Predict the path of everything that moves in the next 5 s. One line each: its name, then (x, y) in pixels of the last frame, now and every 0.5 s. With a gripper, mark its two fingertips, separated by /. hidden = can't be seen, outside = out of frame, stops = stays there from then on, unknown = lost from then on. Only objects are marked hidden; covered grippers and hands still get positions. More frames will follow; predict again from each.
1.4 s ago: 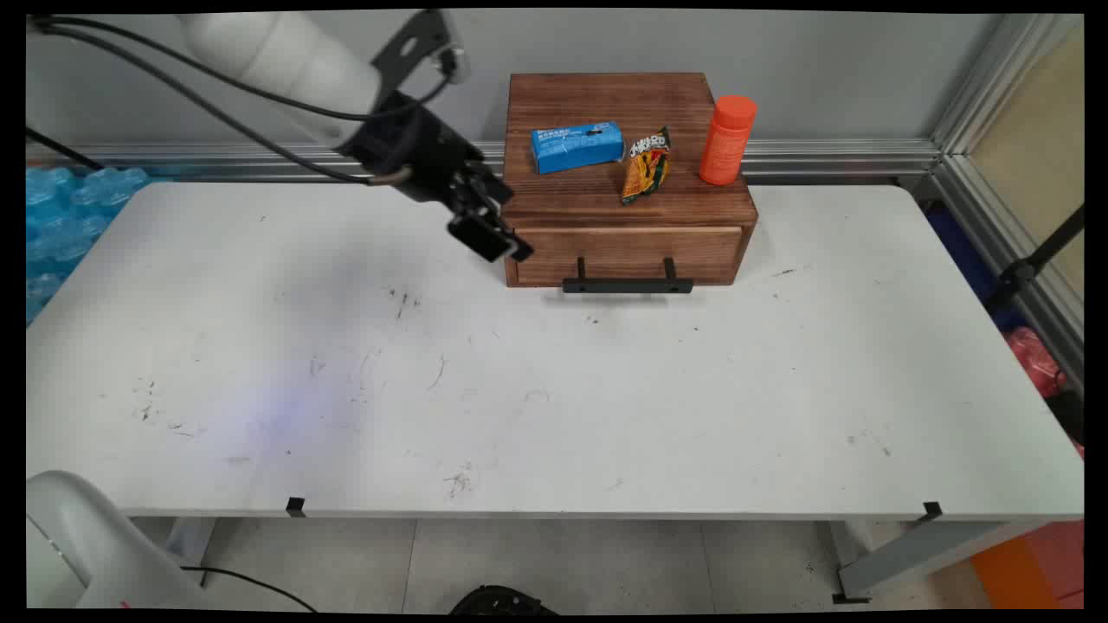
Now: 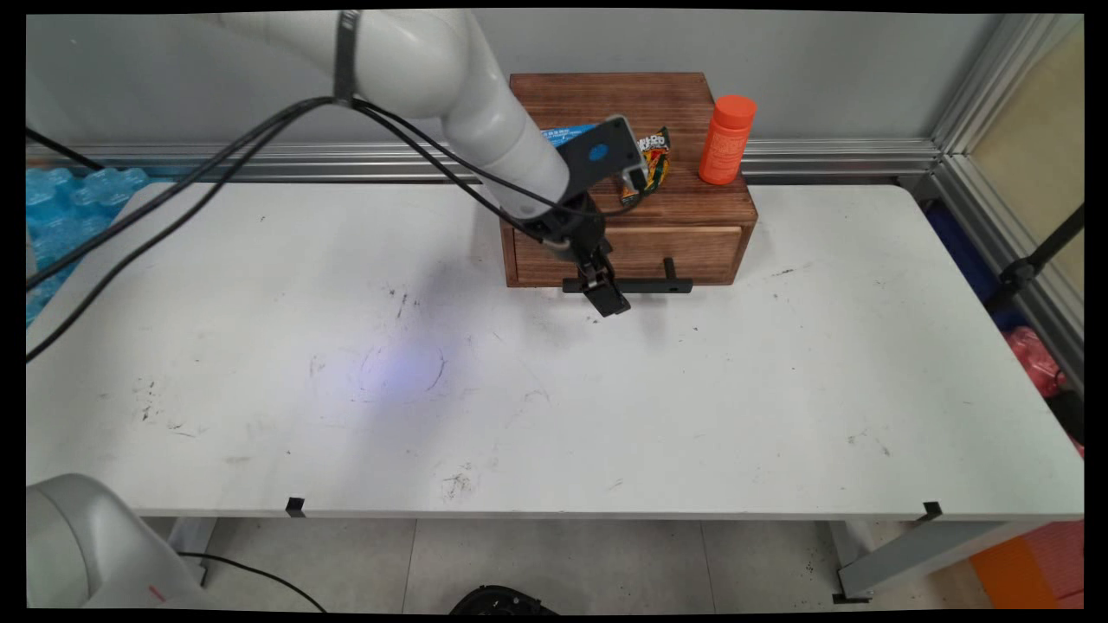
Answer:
wooden drawer with black handle: (620, 194) (620, 194) (620, 194) (622, 208) (625, 222) (627, 238) (630, 252) (633, 266) (636, 282) (639, 296) (642, 310)
black robot gripper: (618, 308)/(601, 256) (614, 313)/(602, 266) (609, 318)/(602, 277) (608, 329)/(603, 297) (607, 340)/(604, 317) (606, 355)/(604, 338) (607, 375)/(605, 357) (609, 394)/(607, 376) (609, 413)/(608, 396) (611, 433)/(609, 416) (612, 453)/(610, 435)

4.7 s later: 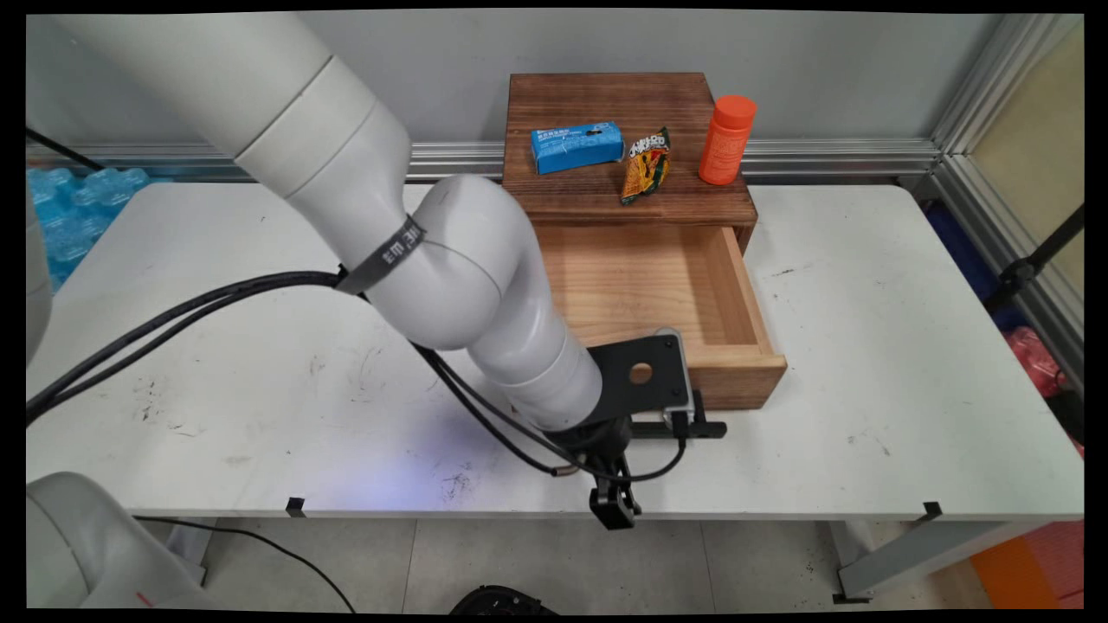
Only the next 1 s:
wooden drawer with black handle: (641, 301) (643, 315) (646, 329)
black robot gripper: (611, 440)/(609, 422) (612, 459)/(610, 441) (613, 479)/(611, 460)

